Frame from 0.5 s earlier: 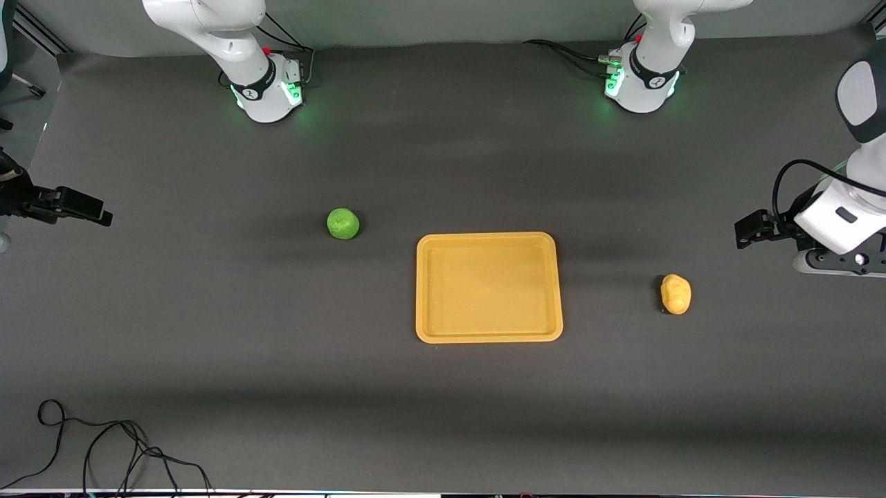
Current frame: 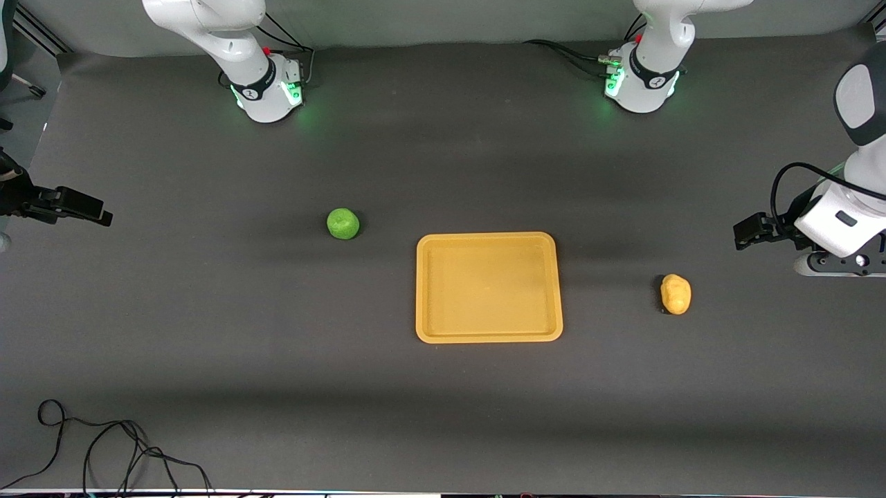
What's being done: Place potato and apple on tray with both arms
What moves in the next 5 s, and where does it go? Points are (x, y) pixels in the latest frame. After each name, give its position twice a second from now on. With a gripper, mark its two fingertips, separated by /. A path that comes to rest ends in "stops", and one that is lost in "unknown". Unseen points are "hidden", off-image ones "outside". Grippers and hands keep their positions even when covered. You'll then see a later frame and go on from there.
yellow potato: (676, 293) (676, 293) (676, 293) (676, 293) (656, 293) (634, 292) hidden hidden (536, 279) stops
robot's left gripper: (740, 245)/(794, 244) (712, 267)/(761, 268) (672, 281)/(713, 282) (657, 287)/(690, 288) (662, 291)/(687, 292) (559, 273)/(585, 271) (521, 272)/(543, 269) (522, 275)/(547, 272) (545, 285)/(584, 278) (670, 261)/(720, 259) (729, 242)/(784, 243)
robot's right gripper: (58, 218)/(108, 221) (58, 218)/(108, 221) (57, 221)/(108, 220) (56, 226)/(108, 223) (58, 226)/(109, 223) (58, 226)/(109, 224) (70, 226)/(121, 223) (182, 205)/(233, 206) (262, 161)/(311, 158) (281, 193)/(324, 191) (313, 230)/(349, 230)

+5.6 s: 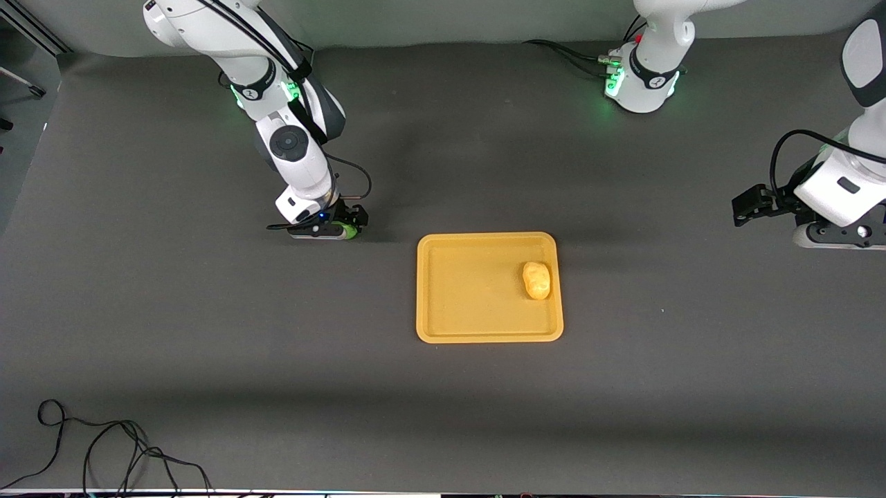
green apple: (343, 223) (342, 224) (326, 212) (341, 222) hidden (479, 282) stops
robot's right gripper: (324, 229)/(358, 230) (327, 228)/(354, 229) (307, 214)/(339, 217) (313, 217)/(352, 222) (432, 250)/(469, 258) (459, 282)/(490, 288) (463, 286)/(492, 291) (463, 284)/(500, 289) (438, 266)/(480, 277) (310, 238)/(362, 252) (156, 233)/(210, 241)

